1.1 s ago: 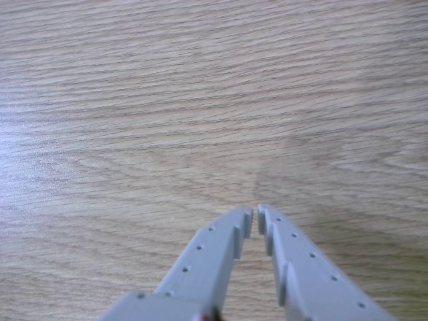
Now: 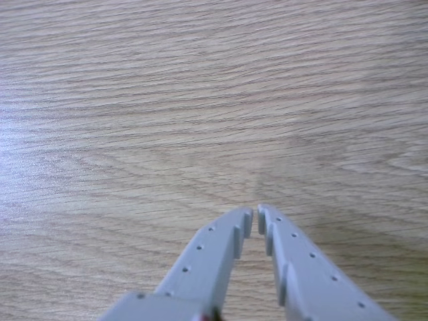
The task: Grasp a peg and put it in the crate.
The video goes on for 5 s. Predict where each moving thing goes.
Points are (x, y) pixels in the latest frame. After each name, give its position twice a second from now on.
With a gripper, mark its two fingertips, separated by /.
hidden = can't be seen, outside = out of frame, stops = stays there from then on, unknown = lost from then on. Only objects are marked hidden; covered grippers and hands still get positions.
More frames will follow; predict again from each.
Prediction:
blue clothes peg: hidden hidden hidden hidden hidden hidden (273, 118) (244, 145) (216, 171) (207, 187) (229, 186)
white robot gripper: (249, 211)/(262, 207) (249, 211)/(262, 207) (249, 211)/(262, 207) (249, 211)/(262, 207) (249, 211)/(262, 207) (249, 212)/(262, 209) (245, 213)/(262, 211) (224, 211)/(263, 210) (204, 210)/(263, 210) (199, 209)/(263, 210) (216, 209)/(263, 209)

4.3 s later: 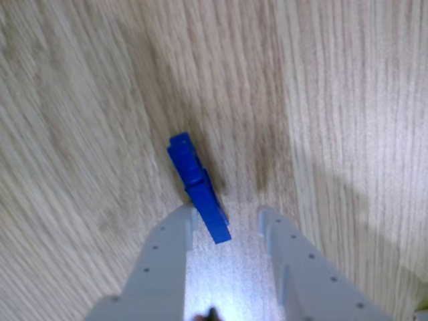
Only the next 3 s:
blue clothes peg: (199, 187) (220, 186) (242, 186) (250, 185) (250, 185) (248, 185) (241, 264)
white robot gripper: (192, 209)/(263, 210) (209, 209)/(263, 209) (226, 209)/(263, 208) (233, 209)/(263, 208) (233, 208)/(263, 208) (231, 207)/(261, 207) (202, 207)/(262, 207)

